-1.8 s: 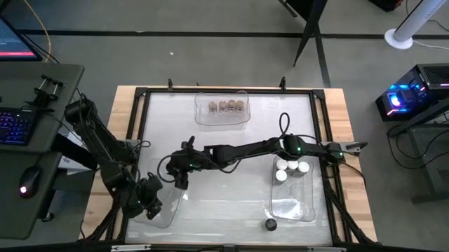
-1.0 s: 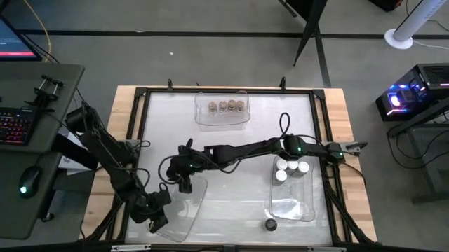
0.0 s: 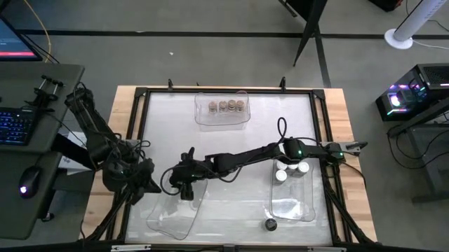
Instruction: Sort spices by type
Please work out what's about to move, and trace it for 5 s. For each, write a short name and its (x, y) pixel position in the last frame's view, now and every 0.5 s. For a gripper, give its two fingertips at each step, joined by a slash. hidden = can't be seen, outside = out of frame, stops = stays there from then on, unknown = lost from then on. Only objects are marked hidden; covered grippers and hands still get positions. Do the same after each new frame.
black-capped jar of pale spice: (175, 185) (175, 187) (175, 187) (175, 187) (169, 185) stops
robot's left gripper: (160, 192)/(160, 192) (160, 192)/(160, 192) (156, 193)/(156, 193) (153, 177)/(153, 177) (153, 171)/(153, 171) (155, 169)/(155, 169) (160, 161)/(160, 161) (164, 154)/(164, 154) (188, 149)/(188, 149) (211, 157)/(211, 157) (207, 158)/(207, 158)
robot's right gripper: (172, 186)/(173, 175) (169, 185)/(169, 170) (198, 176)/(198, 165) (213, 188)/(213, 188) (204, 180)/(204, 180) (188, 164)/(188, 164) (201, 170)/(201, 170) (208, 165)/(208, 165) (250, 170)/(250, 166) (277, 202)/(281, 194) (271, 229)/(274, 214)

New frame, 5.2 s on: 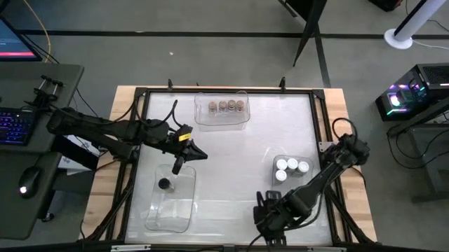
black-capped jar of green spice: hidden hidden hidden hidden hidden hidden (186, 187) (177, 189) stops
robot's left gripper: (207, 157)/(207, 157) (208, 156)/(208, 156) (208, 155)/(208, 155) (201, 148)/(201, 148) (181, 144)/(181, 144) (175, 144)/(175, 144) (176, 143)/(176, 143) (180, 142)/(180, 142) (187, 175)/(187, 175) (178, 180)/(178, 180) (182, 179)/(184, 182)
robot's right gripper: (269, 231)/(269, 215) (271, 235)/(267, 219) (271, 233)/(268, 218) (268, 226)/(265, 215) (218, 182)/(214, 172) (196, 189)/(190, 180) (198, 190)/(192, 179) (203, 184)/(198, 173) (238, 158)/(236, 145) (273, 147)/(279, 138) (269, 151)/(275, 143)

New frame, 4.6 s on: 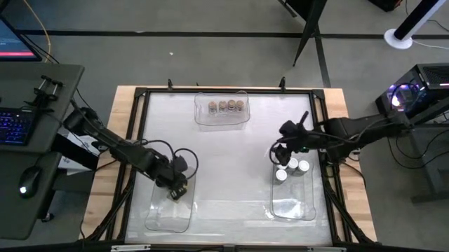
black-capped jar of green spice: (177, 191) (177, 191) (177, 191) (176, 191) (176, 192) (176, 190) (176, 191) (177, 197) (178, 203) (178, 207) (178, 207)
robot's left gripper: (179, 181)/(179, 181) (182, 178)/(185, 182) (178, 181)/(185, 190) (178, 180)/(186, 188) (178, 180)/(185, 187) (179, 182)/(184, 188) (188, 164)/(192, 169) (187, 166)/(190, 170) (183, 176)/(184, 179) (168, 200)/(173, 210) (173, 202)/(182, 211)
robot's right gripper: (272, 149)/(278, 141) (269, 151)/(275, 142) (269, 148)/(275, 139) (268, 148)/(273, 139) (267, 146)/(273, 137) (267, 145)/(273, 136) (267, 145)/(273, 136) (265, 144)/(271, 136) (260, 145)/(266, 137) (254, 154)/(259, 145) (254, 159)/(258, 149)

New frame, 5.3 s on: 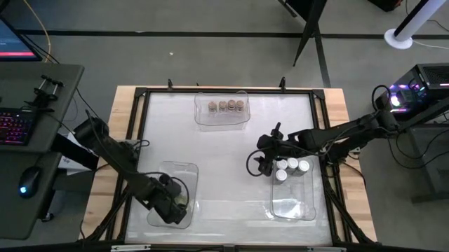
black-capped jar of green spice: (178, 207) (178, 208) (175, 206) (173, 195) (177, 183) hidden hidden hidden hidden (188, 189) (188, 189)
robot's left gripper: (166, 206)/(177, 215) (169, 210)/(179, 218) (168, 215)/(172, 219) (161, 204)/(164, 209) (166, 191)/(169, 196) (170, 188)/(173, 193) (176, 184)/(179, 190) (180, 181)/(184, 187) (187, 176)/(191, 182) (181, 169)/(185, 175) (160, 171)/(162, 174)
robot's right gripper: (254, 159)/(258, 149) (254, 158)/(258, 148) (254, 158)/(258, 148) (235, 158)/(237, 149) (190, 167)/(190, 167) (178, 179)/(178, 179) (185, 181)/(185, 181) (187, 182)/(187, 182) (186, 181)/(186, 181) (187, 173)/(187, 173) (188, 161)/(188, 161)

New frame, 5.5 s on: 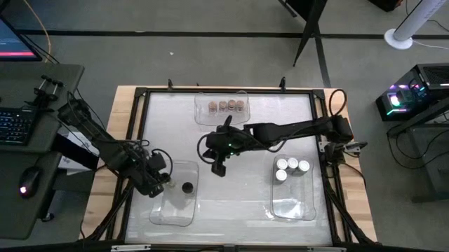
black-capped jar of green spice: (188, 189) (188, 189) (188, 189) hidden hidden hidden hidden hidden (177, 175) stops
robot's left gripper: (161, 177)/(161, 177) (165, 179)/(165, 179) (178, 190)/(178, 190) (196, 197)/(196, 197) (192, 192)/(192, 192) (188, 187)/(188, 187) (184, 185)/(184, 185) (190, 159)/(190, 159) (183, 146)/(183, 146) (181, 146)/(181, 146) (180, 140)/(180, 140)
robot's right gripper: (203, 156)/(203, 156) (204, 156)/(204, 156) (205, 165)/(205, 165) (207, 167)/(207, 167) (209, 167)/(209, 167) (209, 166)/(209, 166) (209, 166)/(209, 166) (218, 160)/(218, 160) (239, 154)/(239, 154) (271, 152)/(271, 152) (256, 154)/(256, 154)

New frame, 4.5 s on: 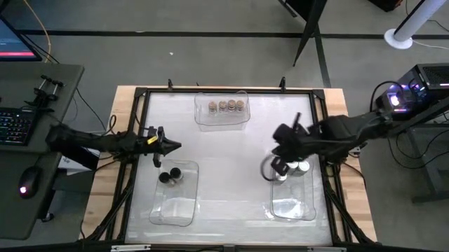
robot's left gripper: (181, 146)/(181, 146) (180, 140)/(180, 140) (180, 140)/(180, 140) (180, 140)/(180, 140) (180, 140)/(180, 140) (180, 140)/(180, 140) (180, 140)/(180, 140) (173, 138)/(173, 138) stops
robot's right gripper: (271, 152)/(271, 152) (256, 154)/(256, 154) (268, 134)/(268, 134) (277, 141)/(277, 141) (275, 143)/(275, 143) (275, 146)/(275, 146) (275, 147)/(275, 147) (276, 149)/(276, 149) (284, 139)/(284, 139) (282, 141)/(282, 141) (282, 142)/(282, 142)

